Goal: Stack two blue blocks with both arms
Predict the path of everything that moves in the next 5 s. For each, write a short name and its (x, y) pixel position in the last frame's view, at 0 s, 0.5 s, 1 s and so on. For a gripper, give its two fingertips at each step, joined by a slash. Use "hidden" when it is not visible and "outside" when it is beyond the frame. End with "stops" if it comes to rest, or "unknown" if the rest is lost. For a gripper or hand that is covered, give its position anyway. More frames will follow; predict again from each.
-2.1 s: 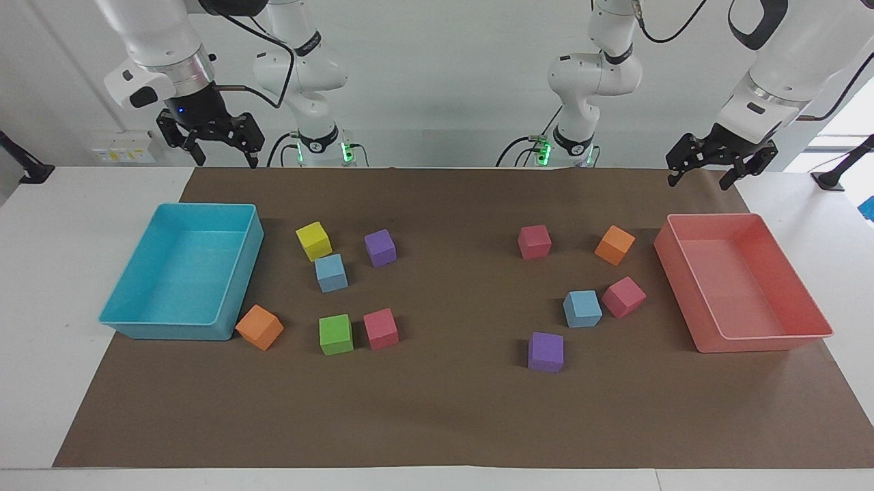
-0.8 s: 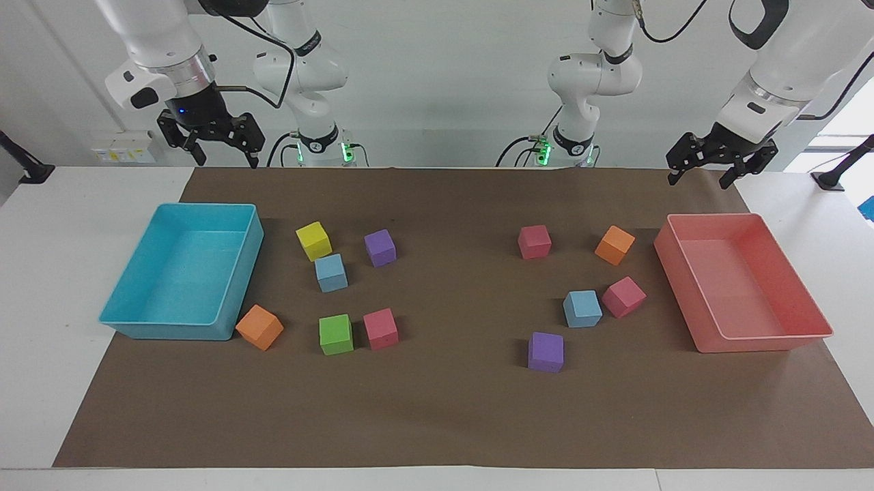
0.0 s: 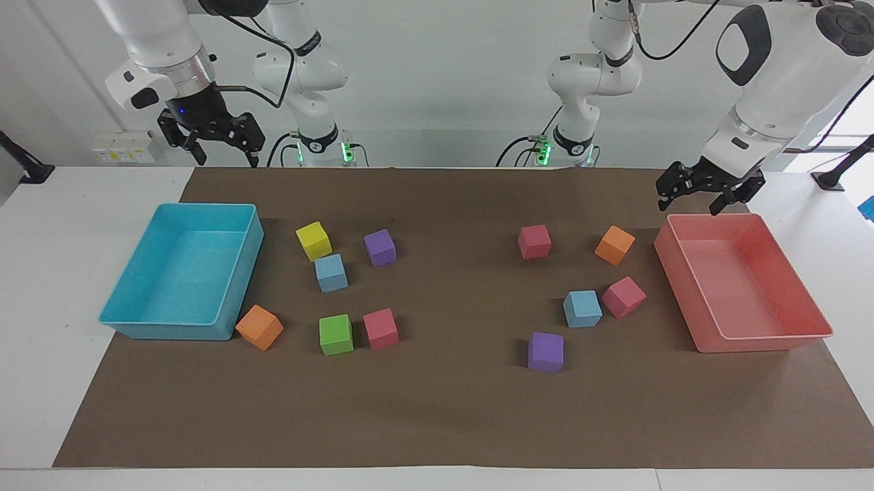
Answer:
blue block: (330, 273) (330, 273) (330, 273) (330, 273) (330, 273) (330, 274) (330, 274) (330, 274) (334, 272) (349, 263) (401, 267)
robot's right gripper: (204, 161)/(253, 164) (209, 162)/(258, 165) (245, 198)/(292, 197) (281, 250)/(324, 248) (307, 266)/(345, 264) (311, 272)/(348, 270) (314, 277)/(349, 274) (320, 278)/(344, 275) (319, 274)/(343, 272) (321, 263)/(347, 260) (387, 269)/(412, 267)

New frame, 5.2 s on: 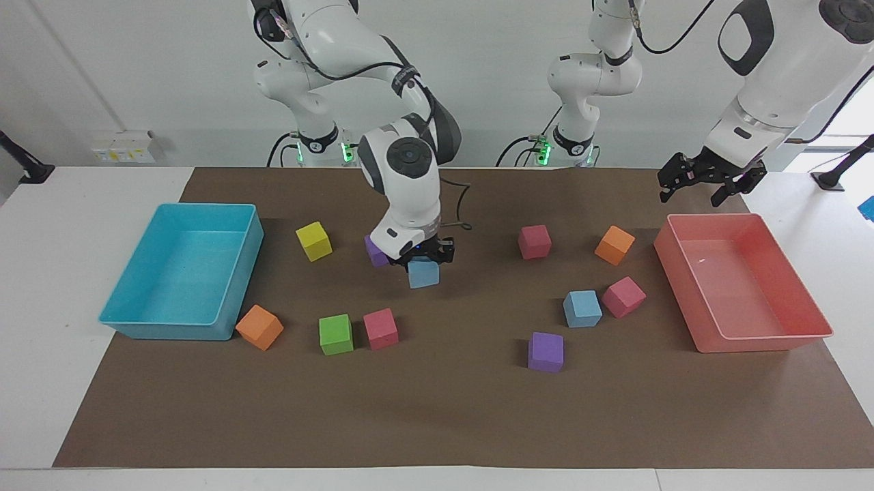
blue block: (423, 270) (459, 271) stops
robot's left gripper: (666, 199)/(714, 203) (666, 199)/(714, 203) (666, 199)/(714, 203) (666, 199)/(714, 203) (666, 199)/(714, 203) (650, 191)/(699, 196) (671, 187)/(719, 190) (666, 223)/(716, 227) (614, 281)/(660, 285) (578, 303)/(618, 307) (574, 306)/(613, 309)
robot's right gripper: (406, 271)/(431, 270) (447, 273)/(471, 274) (457, 280)/(480, 282) (455, 280)/(478, 282) (448, 278)/(483, 281) (446, 271)/(484, 274) (439, 258)/(480, 259) (429, 270)/(468, 257) (432, 274)/(448, 266) (438, 272)/(439, 272) (437, 279)/(437, 279)

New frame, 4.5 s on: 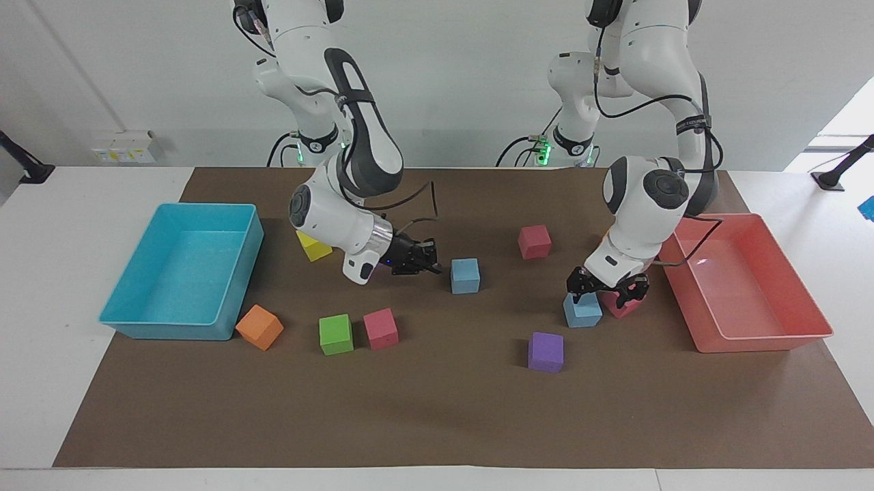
blue block: (582, 308) (582, 308) (582, 309) (584, 307) (575, 295) (533, 277) (494, 266) (478, 266) (470, 262) stops
robot's left gripper: (578, 303)/(618, 307) (574, 306)/(613, 309) (565, 314)/(603, 316) (569, 316)/(592, 316) (569, 298)/(594, 299) (517, 283)/(541, 283) (480, 272)/(504, 272) (468, 274)/(491, 274) (455, 268)/(478, 268) stops

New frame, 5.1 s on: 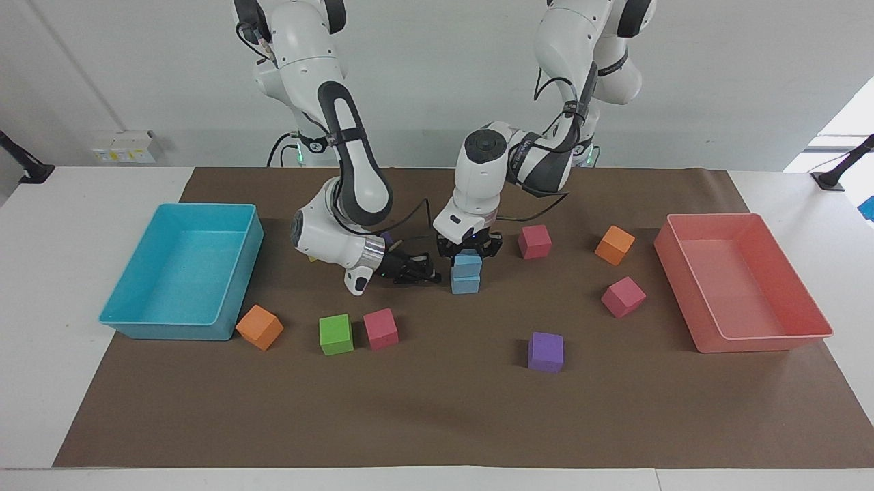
robot's left gripper: (453, 267)/(476, 266) (453, 267)/(476, 267) (452, 267)/(477, 267) (447, 265)/(484, 265) (452, 260)/(490, 260) (501, 235)/(541, 232) (546, 230)/(585, 230) (605, 222)/(647, 223) (666, 204)/(714, 204) (702, 190)/(754, 190) (693, 185)/(743, 186)
robot's right gripper: (439, 281)/(439, 281) (439, 281)/(439, 281) (439, 281)/(439, 281) (439, 281)/(439, 281) (438, 281)/(438, 281) (426, 279)/(426, 279) (377, 271)/(391, 265) (315, 247)/(356, 240) (250, 225)/(291, 229) (218, 187)/(261, 192) (206, 160)/(254, 164)

